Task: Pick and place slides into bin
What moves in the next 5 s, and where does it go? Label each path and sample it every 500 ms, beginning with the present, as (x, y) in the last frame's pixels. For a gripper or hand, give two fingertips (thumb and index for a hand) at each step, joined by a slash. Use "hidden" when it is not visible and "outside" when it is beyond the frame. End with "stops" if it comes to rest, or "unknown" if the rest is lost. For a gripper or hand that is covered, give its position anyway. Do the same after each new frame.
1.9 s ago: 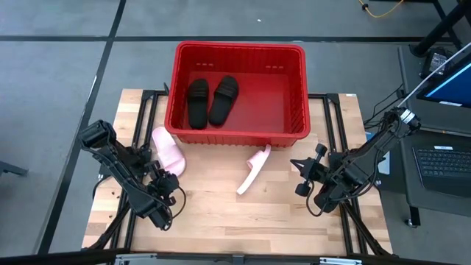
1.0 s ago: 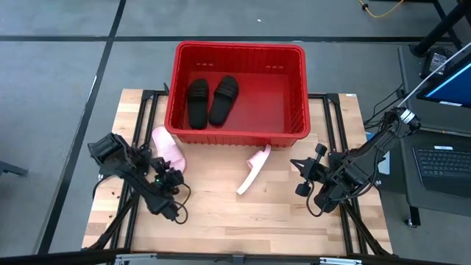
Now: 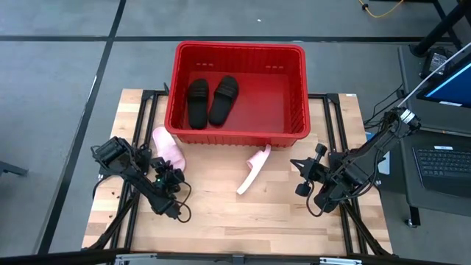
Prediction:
pink slide sandal: (169, 151) (167, 149) (175, 169) (186, 190) (191, 194) (204, 194) (212, 189) (218, 183) (226, 184) (235, 198) (245, 211)
robot's left gripper: (170, 161)/(172, 164) (169, 161)/(169, 161) (175, 180)/(175, 180) (180, 198)/(180, 198) (186, 197)/(186, 197) (191, 201)/(191, 201) (200, 192)/(200, 192) (207, 184)/(207, 184) (218, 190)/(218, 190) (229, 202)/(229, 202) (239, 215)/(239, 215)
robot's right gripper: (291, 161)/(291, 161) (291, 161)/(291, 161) (291, 161)/(291, 161) (290, 162)/(290, 161) (286, 165)/(286, 165) (279, 173)/(279, 173) (269, 181)/(269, 180) (264, 180)/(264, 179) (264, 181)/(264, 180) (266, 184)/(266, 184) (271, 191)/(271, 190)

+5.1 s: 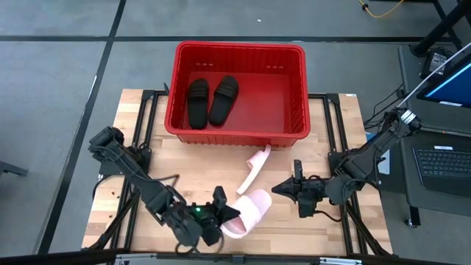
pink slide sandal: (247, 213) (243, 211) (247, 205) (250, 201) (253, 198) (253, 196) stops
robot's left gripper: (240, 214)/(240, 214) (229, 209)/(229, 209) (232, 199)/(232, 199) (237, 194)/(237, 194) (239, 194)/(239, 194) (240, 192)/(240, 192) (244, 183)/(244, 183) (240, 184)/(239, 184) (237, 187)/(237, 187) (237, 187)/(237, 187) (239, 183)/(239, 183)
robot's right gripper: (272, 191)/(272, 191) (276, 192)/(276, 191) (266, 186)/(266, 186) (266, 188)/(265, 183) (258, 191)/(257, 187) (257, 195)/(256, 191) (258, 197)/(256, 193) (257, 193)/(256, 190) (257, 195)/(256, 192) (257, 198)/(256, 195) (255, 195)/(254, 193)

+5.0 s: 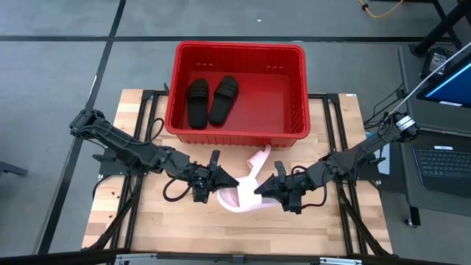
pink slide sandal: (251, 194) (252, 193) (250, 185) (248, 165) (248, 132) (251, 108) (254, 83) (254, 80) (255, 79) (257, 80) (259, 82)
robot's left gripper: (239, 183)/(239, 183) (239, 178)/(239, 179) (234, 169)/(234, 172) (216, 164)/(216, 166) (209, 165)/(209, 165) (205, 156)/(205, 156) (205, 159)/(205, 159) stops
robot's right gripper: (255, 195)/(254, 193) (254, 188)/(254, 187) (254, 184)/(254, 183) (253, 163)/(253, 163) (255, 126)/(255, 125) (260, 94)/(260, 93) (260, 74)/(260, 74) (254, 66)/(254, 65) (259, 67)/(259, 67) stops

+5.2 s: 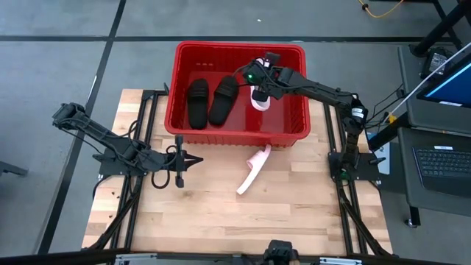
pink slide sandal: (261, 83) (255, 83) (253, 88) (252, 93) (252, 95) (252, 95) (252, 96) (252, 98) (251, 100) stops
human hand: outside (280, 263)/(286, 252) (273, 261)/(280, 246) (269, 259)/(275, 243) (267, 259)/(273, 244) (266, 259)/(273, 244) stops
robot's right gripper: (263, 72)/(263, 71) (257, 71)/(258, 71) (255, 77)/(255, 76) (254, 83)/(254, 82) (254, 84)/(254, 84) (253, 85)/(253, 84) (252, 86)/(252, 86) (253, 87)/(253, 87) (252, 89)/(252, 89) (250, 92)/(250, 90) (248, 96)/(249, 91)

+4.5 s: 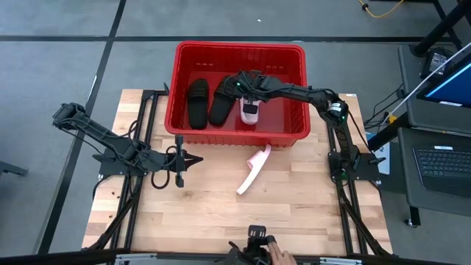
human hand: (264, 260)/(270, 244) (264, 261)/(270, 245) (264, 261)/(269, 246) (263, 263)/(269, 248) (263, 264)/(269, 253) outside outside outside outside outside outside
robot's left gripper: (204, 159)/(204, 159) (204, 159)/(204, 159) (204, 159)/(204, 159) (203, 159)/(203, 159) (203, 159)/(203, 159) (204, 159)/(204, 160) (204, 159)/(204, 159) (204, 159)/(204, 159) (208, 172)/(208, 172) (208, 182)/(208, 182) (211, 184)/(211, 184)
robot's right gripper: (250, 92)/(250, 90) (248, 96)/(249, 91) (246, 99)/(247, 92) (247, 95)/(248, 89) (244, 87)/(246, 80) (248, 89)/(250, 81) (245, 107)/(246, 102) (243, 123)/(243, 122) (244, 152)/(244, 151) (242, 168)/(242, 167) (243, 173)/(243, 169)

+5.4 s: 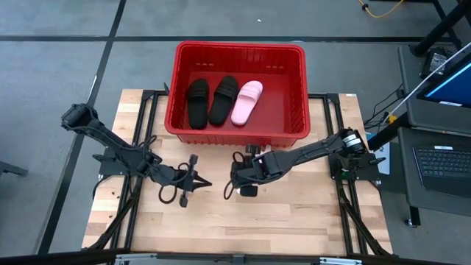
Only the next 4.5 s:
pink slide sandal: (255, 169) (255, 169) (255, 169) (255, 169) (258, 171) (262, 180) (262, 180) (271, 176) (272, 176) (268, 185)
robot's right gripper: (242, 172)/(243, 165) (246, 170)/(246, 163) (245, 167)/(246, 160) (248, 167)/(249, 160) (254, 163)/(254, 157) (258, 170)/(259, 163) (262, 175)/(265, 168) (272, 174)/(275, 168) (277, 170)/(277, 170) (273, 175)/(273, 175)

